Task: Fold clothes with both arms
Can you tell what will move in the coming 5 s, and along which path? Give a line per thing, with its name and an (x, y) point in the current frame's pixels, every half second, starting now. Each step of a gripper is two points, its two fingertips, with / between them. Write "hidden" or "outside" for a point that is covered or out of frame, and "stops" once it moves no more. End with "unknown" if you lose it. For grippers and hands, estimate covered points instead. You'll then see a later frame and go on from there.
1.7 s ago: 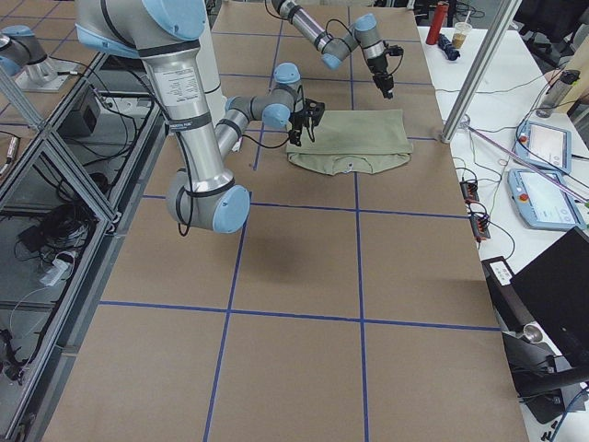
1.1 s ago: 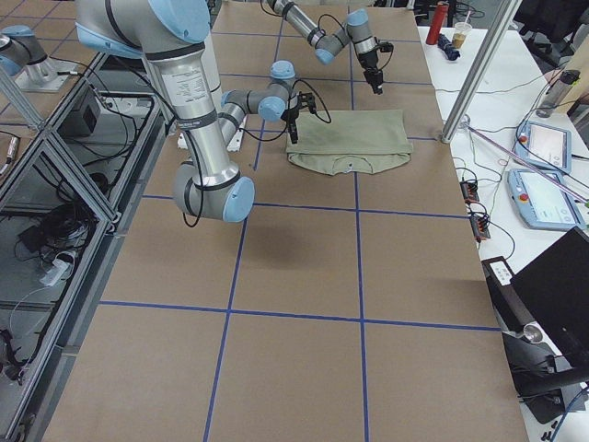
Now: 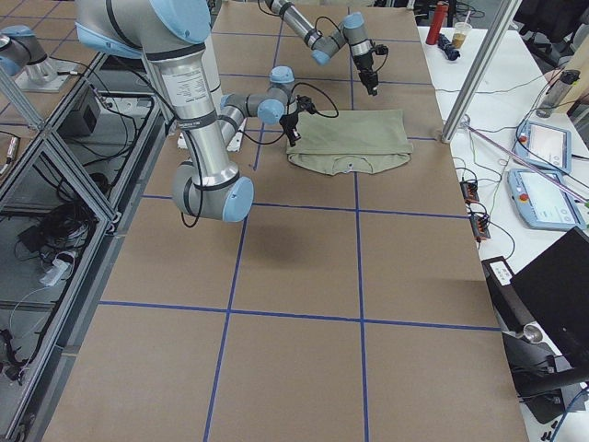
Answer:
robot's right gripper: (292, 146)/(293, 146) (290, 158)/(290, 159) (285, 167)/(285, 168) (284, 166)/(286, 169) (286, 153)/(286, 164) (293, 150)/(283, 161) (301, 153)/(290, 164) (303, 155)/(291, 167) (303, 157)/(291, 169) (301, 161)/(293, 168) (296, 162)/(295, 162)

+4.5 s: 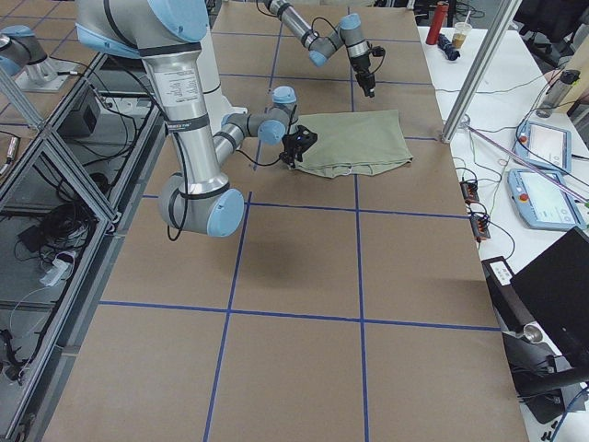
robot's left gripper: (368, 97)/(372, 99) (367, 97)/(371, 98) (359, 93)/(363, 94) (325, 99)/(330, 99) (295, 107)/(300, 109) (284, 112)/(288, 115) (280, 115)/(284, 118) (282, 116)/(282, 116) (278, 103)/(278, 104) (308, 85)/(308, 85) (343, 89)/(343, 89)
robot's right gripper: (300, 161)/(293, 168) (296, 161)/(295, 162) (293, 156)/(292, 156) (285, 152)/(284, 153) (284, 152)/(283, 153) (284, 152)/(283, 153) (284, 152)/(283, 152) (284, 152)/(283, 153) (284, 147)/(283, 148) (305, 138)/(304, 139) (341, 138)/(340, 139)

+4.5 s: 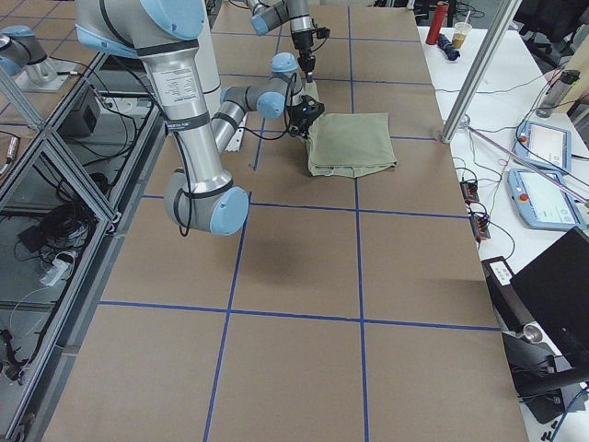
olive green shirt: (347, 142) (352, 142) (358, 142) (363, 142) stops
robot's left gripper: (309, 84)/(310, 84) (344, 89)/(344, 89) (366, 99)/(366, 99) (380, 104)/(381, 104) (384, 97)/(388, 99) (379, 92)/(382, 93) (378, 79)/(380, 79) (378, 75)/(380, 75) (377, 72)/(381, 72) (375, 71)/(378, 72) (368, 66)/(370, 68)
robot's right gripper: (307, 138)/(306, 139) (342, 138)/(341, 139) (364, 144)/(363, 145) (381, 154)/(379, 158) (406, 164)/(404, 180) (398, 159)/(397, 174) (362, 149)/(362, 149) (363, 148)/(363, 148) (394, 165)/(394, 165) (423, 171)/(423, 171) (412, 200)/(412, 200)

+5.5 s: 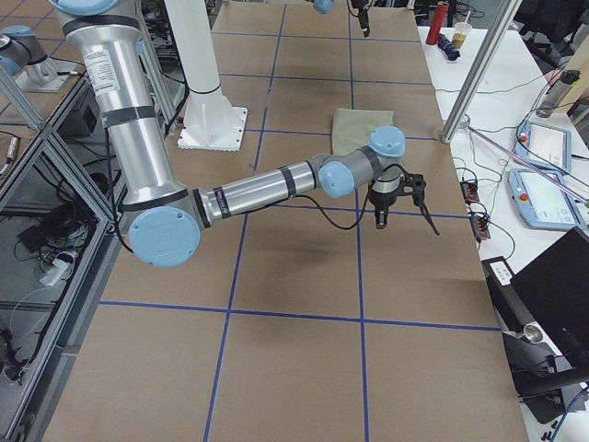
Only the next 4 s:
robot's left gripper: (367, 35)/(366, 39) (357, 5)/(353, 11) outside/(336, 6) outside outside outside stops
robot's right gripper: (380, 222)/(380, 227) (338, 244)/(338, 262) (321, 248)/(320, 277) (319, 249)/(318, 278) (318, 251)/(317, 280) stops

